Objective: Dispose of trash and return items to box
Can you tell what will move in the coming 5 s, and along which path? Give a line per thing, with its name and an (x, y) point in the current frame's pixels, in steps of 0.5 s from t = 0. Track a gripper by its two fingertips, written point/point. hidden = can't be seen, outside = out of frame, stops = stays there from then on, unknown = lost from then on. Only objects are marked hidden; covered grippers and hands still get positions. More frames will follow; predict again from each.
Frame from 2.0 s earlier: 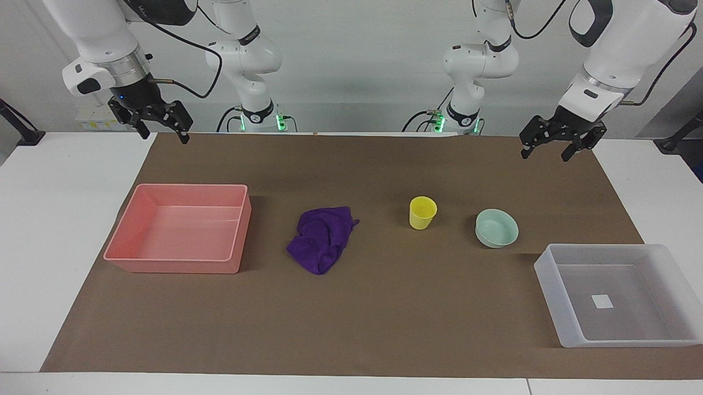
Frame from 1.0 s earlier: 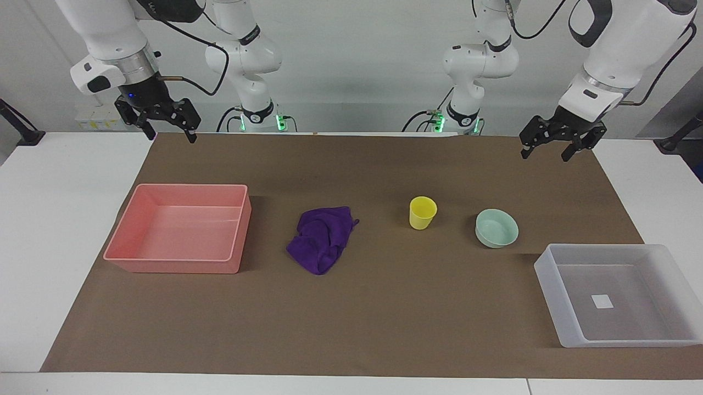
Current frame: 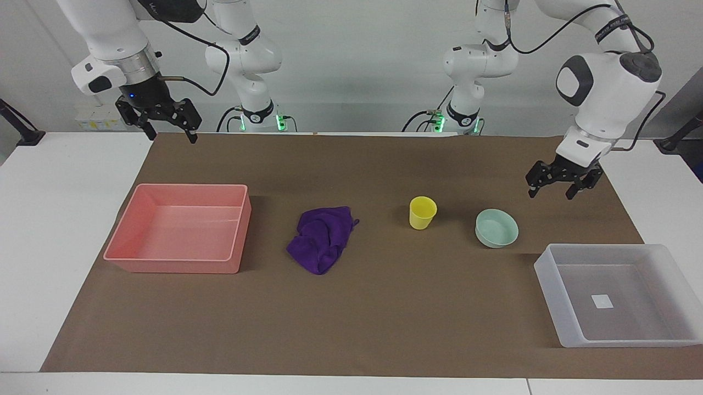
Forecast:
mint green bowl: (497, 228) (497, 228) (497, 228) (498, 228) (520, 231) (571, 237) (614, 266) (626, 290) (619, 296) (608, 296) (606, 296)
robot's left gripper: (534, 195)/(569, 196) (519, 224)/(550, 225) (506, 228)/(533, 228) (510, 230)/(518, 231) (534, 227)/(535, 227) (594, 231)/(596, 231) (642, 260)/(643, 259) (643, 291)/(644, 291) (637, 291)/(638, 290) (624, 293)/(630, 292) (616, 293)/(644, 287)
robot's right gripper: (155, 137)/(193, 140) (155, 138)/(193, 141) (155, 138)/(193, 141) (154, 138)/(192, 141) (154, 138)/(192, 141) (153, 137)/(191, 140) (165, 152)/(203, 154) (208, 189)/(245, 187) (256, 216)/(291, 215) (293, 230)/(325, 230) (299, 235)/(330, 235)

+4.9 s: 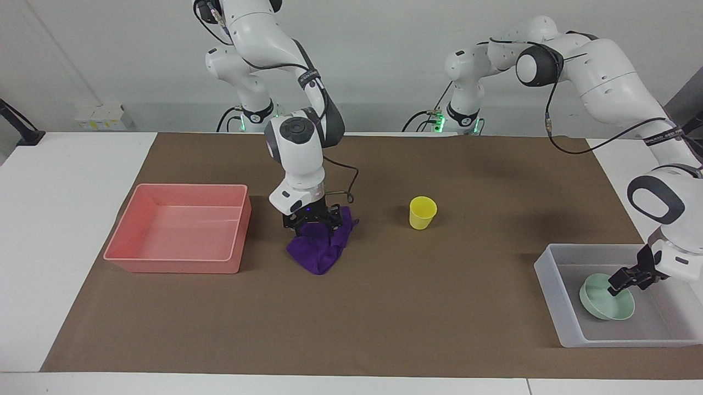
purple cloth: (322, 239) (322, 239) (322, 239) (322, 239) (322, 240) (324, 241) (325, 241) (321, 235) (304, 221) (263, 206) (188, 214)
yellow cup: (423, 213) (423, 213) (423, 213) (423, 213) (423, 213) (423, 213) (423, 213) (423, 213) (424, 212) (427, 211) (485, 213)
robot's left gripper: (616, 293)/(641, 288) (618, 291)/(648, 286) (596, 289)/(630, 287) (532, 277)/(567, 279) (483, 258)/(517, 261) (430, 214)/(461, 217) (425, 207)/(455, 210) (428, 213)/(450, 215) (434, 216)/(436, 216) (439, 213)/(440, 213) (498, 214)/(500, 214)
robot's right gripper: (299, 235)/(330, 234) (300, 237)/(331, 236) (300, 238)/(331, 237) (300, 240)/(331, 240) (301, 245)/(331, 244) (310, 247)/(323, 246) (315, 243)/(318, 243) (307, 218)/(310, 218) (286, 201)/(289, 201) (231, 187)/(234, 187) (181, 203)/(184, 203)

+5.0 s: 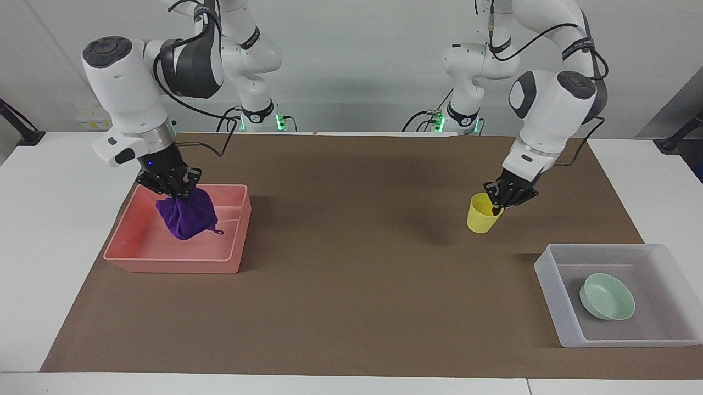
purple cloth: (188, 214) (187, 225) (198, 234) (203, 233) stops
yellow cup: (483, 213) (528, 224) (574, 243) (607, 264) (617, 279) (607, 282) stops
robot's left gripper: (495, 214)/(497, 214) (559, 230)/(561, 229) (615, 246)/(616, 245) (639, 270)/(640, 270) (629, 277)/(630, 276) (617, 281)/(619, 281) (611, 280)/(630, 276) (610, 256)/(646, 255) (550, 201)/(589, 205) (505, 175)/(545, 179) (512, 159)/(553, 163)
robot's right gripper: (182, 202)/(185, 202) (182, 219)/(185, 219) (192, 231)/(195, 231) (185, 232)/(204, 233) (178, 227)/(211, 226) (187, 210)/(222, 210) (166, 172)/(204, 172) (152, 144)/(191, 145) (157, 142)/(196, 144) stops

